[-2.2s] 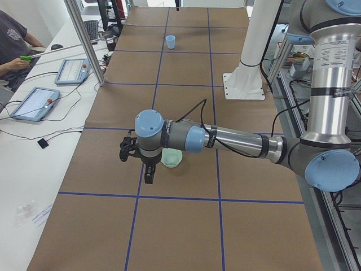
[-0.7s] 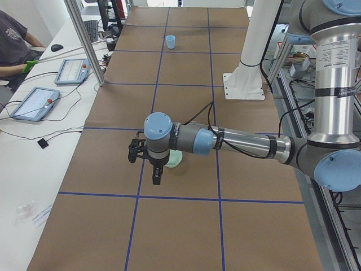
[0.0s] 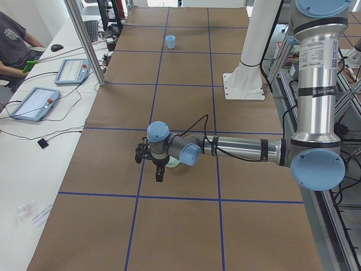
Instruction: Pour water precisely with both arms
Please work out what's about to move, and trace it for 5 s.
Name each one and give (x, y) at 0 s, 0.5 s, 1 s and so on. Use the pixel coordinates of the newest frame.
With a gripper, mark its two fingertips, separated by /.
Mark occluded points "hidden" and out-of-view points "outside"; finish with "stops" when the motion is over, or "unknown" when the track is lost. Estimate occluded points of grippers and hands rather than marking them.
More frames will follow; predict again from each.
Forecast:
pale green bowl: (171, 158) (171, 158) (171, 158) (167, 157) (167, 134) (169, 103) (172, 81) (178, 80) (175, 80) (171, 80) (168, 80)
robot's left gripper: (161, 179)/(164, 163) (167, 177)/(169, 162) (167, 175)/(169, 163) (166, 168)/(167, 166) (159, 136)/(159, 135) (166, 99)/(166, 99) (175, 86)/(175, 86) (179, 86)/(179, 86) (176, 84)/(176, 83) (171, 85)/(171, 84) (171, 85)/(170, 85)

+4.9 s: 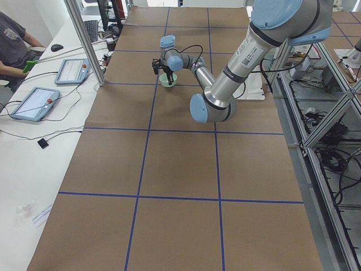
robot's left gripper: (171, 85)/(170, 85) (170, 85)/(170, 84) (171, 85)/(171, 85) (173, 87)/(172, 83) (172, 80)/(169, 70) (173, 103)/(173, 92) (172, 112)/(173, 100) (172, 112)/(173, 100) stops
robot's right gripper: (182, 6)/(183, 2) (182, 6)/(183, 2) (182, 6)/(183, 2) (182, 6)/(183, 2) (181, 6)/(181, 2) (181, 7)/(179, 4) (181, 21)/(177, 19) (179, 31)/(174, 27) (178, 37)/(173, 32) (177, 39)/(172, 35) (175, 42)/(170, 38)

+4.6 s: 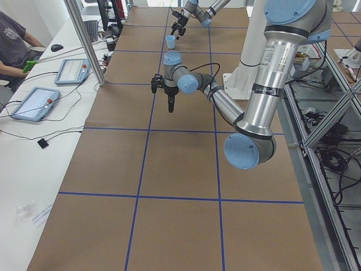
light blue cup: (170, 42) (170, 42) (170, 42) (168, 42) (165, 43) (162, 43) (162, 48) (164, 56) (167, 63) hidden hidden
robot's left gripper: (171, 112)/(171, 101) (170, 113)/(170, 102) (169, 113)/(170, 102) (169, 113)/(170, 102) (169, 112)/(170, 101) (169, 114)/(169, 102) (166, 118)/(168, 107) (164, 121)/(166, 110) stops
robot's right gripper: (177, 40)/(172, 36) (174, 43)/(170, 39) (173, 45)/(168, 41) (171, 46)/(167, 43) (168, 44)/(165, 41) (163, 43)/(160, 39) (163, 55)/(160, 50) (168, 65)/(164, 58) (169, 69)/(164, 62) stops

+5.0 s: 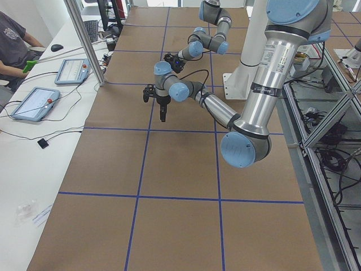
light blue cup: hidden hidden hidden hidden hidden (170, 49) (172, 44) (175, 36) (178, 29) stops
robot's right gripper: (171, 70)/(165, 63) (170, 71)/(163, 65) (171, 69)/(164, 64) (171, 68)/(164, 64) (171, 70)/(164, 64) (173, 60)/(167, 53) (171, 48)/(167, 42) (175, 36)/(171, 31) (180, 33)/(177, 29) stops

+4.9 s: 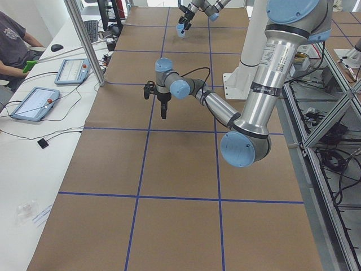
robot's left gripper: (164, 119)/(165, 107) (164, 119)/(165, 107) (164, 118)/(165, 107) (164, 118)/(165, 107) (164, 118)/(165, 107) (164, 114)/(164, 103) (170, 97)/(170, 86) (170, 88)/(170, 78) (170, 92)/(170, 83) (171, 91)/(171, 86) (166, 86)/(166, 86)
robot's right gripper: (182, 34)/(179, 30) (183, 35)/(179, 31) (183, 35)/(179, 31) (184, 36)/(179, 31) (184, 34)/(179, 29) (183, 29)/(178, 25) (181, 23)/(177, 20) (177, 20)/(175, 17) (176, 18)/(175, 15) stops

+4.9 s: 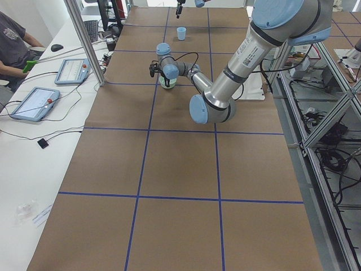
pale green bowl: (168, 81) hidden hidden hidden hidden hidden (173, 155) stops
robot's left gripper: (168, 87)/(168, 87) (157, 99)/(157, 98) (157, 138)/(157, 137) (167, 157)/(168, 157) (171, 164)/(171, 163) (166, 167)/(168, 156) (153, 163)/(157, 146) (143, 172)/(149, 156) (139, 176)/(144, 158) (141, 171)/(145, 153) (140, 174)/(146, 156)
robot's right gripper: (178, 19)/(178, 16) (178, 19)/(178, 16) (178, 19)/(177, 16) (177, 19)/(177, 16) (177, 19)/(176, 16) (176, 19)/(175, 16) (169, 17)/(168, 13) (163, 11)/(163, 6) stops

